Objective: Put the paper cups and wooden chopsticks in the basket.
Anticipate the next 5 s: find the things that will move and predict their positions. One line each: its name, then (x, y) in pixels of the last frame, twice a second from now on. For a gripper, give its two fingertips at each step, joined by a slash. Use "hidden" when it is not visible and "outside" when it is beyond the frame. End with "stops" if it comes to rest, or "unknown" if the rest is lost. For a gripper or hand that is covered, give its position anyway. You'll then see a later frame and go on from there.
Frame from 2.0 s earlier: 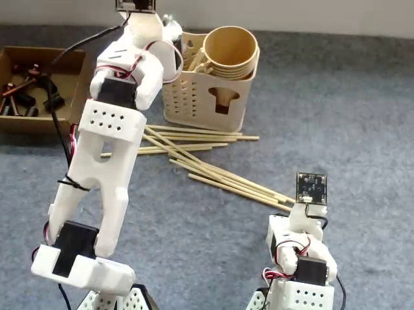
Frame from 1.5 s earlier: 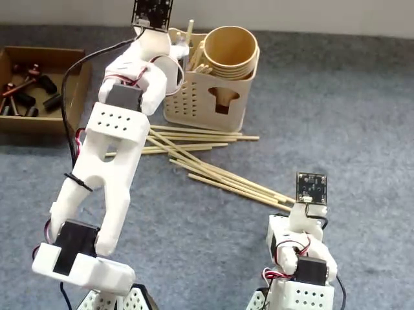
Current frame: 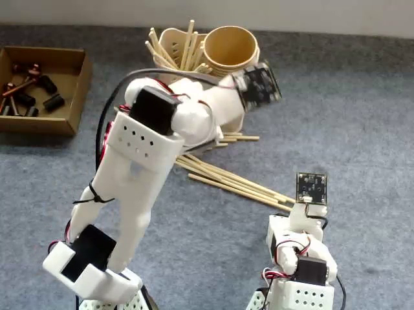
wooden chopstick: (177, 152) (177, 152) (177, 152) (177, 153) (173, 157) (153, 173) (150, 178) (150, 175) (150, 172) (147, 151) (143, 119)
wooden chopstick: (224, 181) (224, 181) (224, 181) (224, 177) (224, 171) (219, 181) (212, 187) stops
wooden chopstick: (221, 175) (221, 175) (221, 175) (222, 172) (224, 165) (225, 160) stops
left gripper: (191, 124)/(199, 143) (191, 150)/(193, 170) (191, 157)/(192, 177) (194, 158)/(194, 176) (197, 162)/(196, 174) (194, 174)/(193, 180) (193, 179)/(192, 184) (193, 173)/(192, 178) (193, 168)/(193, 172) (180, 136)/(181, 140) (159, 87)/(162, 89)

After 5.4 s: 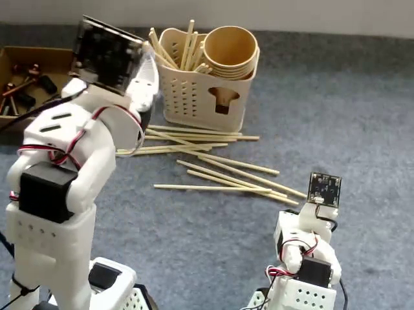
wooden chopstick: (140, 94) (142, 47) (148, 27) (157, 33) (165, 49) (173, 66) (175, 77) stops
left gripper: (142, 48)/(147, 49) (120, 14)/(126, 14) (118, 0)/(124, 0) (131, 0)/(137, 0) (144, 2)/(152, 2) (156, 8)/(171, 6) (113, 26)/(132, 24) (83, 84)/(105, 85) (67, 134)/(88, 132) (79, 187)/(97, 185) (84, 202)/(101, 200)
right gripper: (281, 232)/(287, 234) (281, 232)/(287, 234) (281, 232)/(287, 234) (281, 232)/(287, 234) (281, 232)/(287, 234) (281, 232)/(287, 234) (281, 232)/(287, 234) (281, 232)/(287, 234) (281, 232)/(287, 234) (282, 232)/(287, 234) (276, 224)/(281, 225)

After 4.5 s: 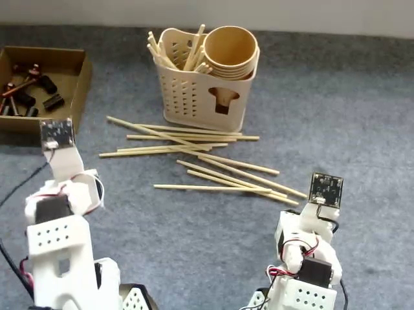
left gripper: (79, 187)/(97, 185) (84, 202)/(101, 200) (85, 206)/(102, 204) stops
right gripper: (282, 232)/(287, 234) (276, 224)/(281, 225) (259, 214)/(266, 215) (249, 203)/(260, 206) (247, 192)/(261, 199) (249, 184)/(265, 193) (251, 180)/(267, 190) (251, 179)/(267, 189) (250, 176)/(266, 186) (249, 169)/(266, 179) (248, 167)/(265, 177)

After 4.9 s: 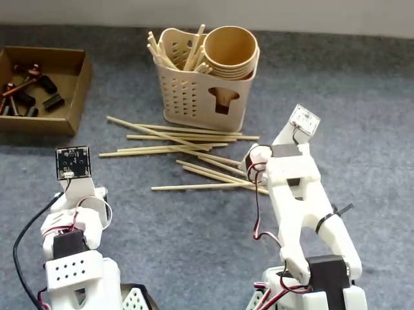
wooden chopstick: (210, 186) (210, 186) (210, 186) (212, 192) (220, 217) (220, 209) (219, 202) (220, 162) (203, 110) (193, 74) (185, 43)
right gripper: (248, 167)/(266, 177) (246, 169)/(263, 180) (245, 173)/(261, 184) (246, 179)/(257, 187) (246, 178)/(252, 181) (240, 164)/(246, 167) (234, 151)/(240, 153) (228, 108)/(234, 109) (209, 59)/(217, 59) (192, 27)/(200, 27) (177, 0)/(184, 0)

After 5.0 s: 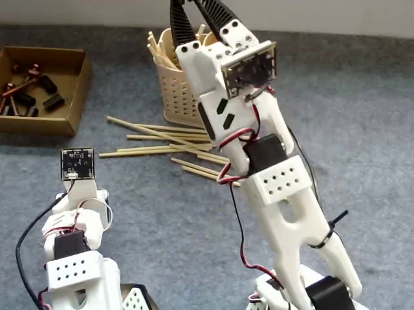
wooden chopstick: (185, 43) (188, 62) (190, 79) (190, 86) (188, 83) stops
right gripper: (177, 0)/(184, 0) (182, 26)/(189, 25) (186, 50)/(193, 48) (190, 69)/(200, 65) (196, 86)/(215, 80) (199, 112)/(221, 104) (198, 149)/(217, 141) (194, 178)/(210, 169) (189, 176)/(203, 166) stops

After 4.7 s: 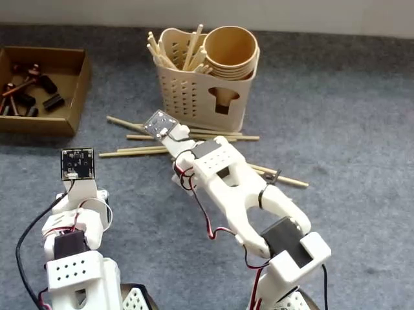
wooden chopstick: (237, 183) (236, 184) (236, 184) (229, 184) (214, 183) (198, 182) (181, 121) (179, 63) (191, 46) (190, 64) (189, 79)
right gripper: (191, 176)/(203, 167) (193, 176)/(202, 168) (195, 175)/(201, 170) (194, 167)/(198, 164) (187, 150)/(193, 148) (181, 133)/(187, 131) (173, 76)/(180, 75) (174, 23)/(182, 22) (183, 6)/(191, 6) (182, 30)/(190, 28) (190, 56)/(207, 48)

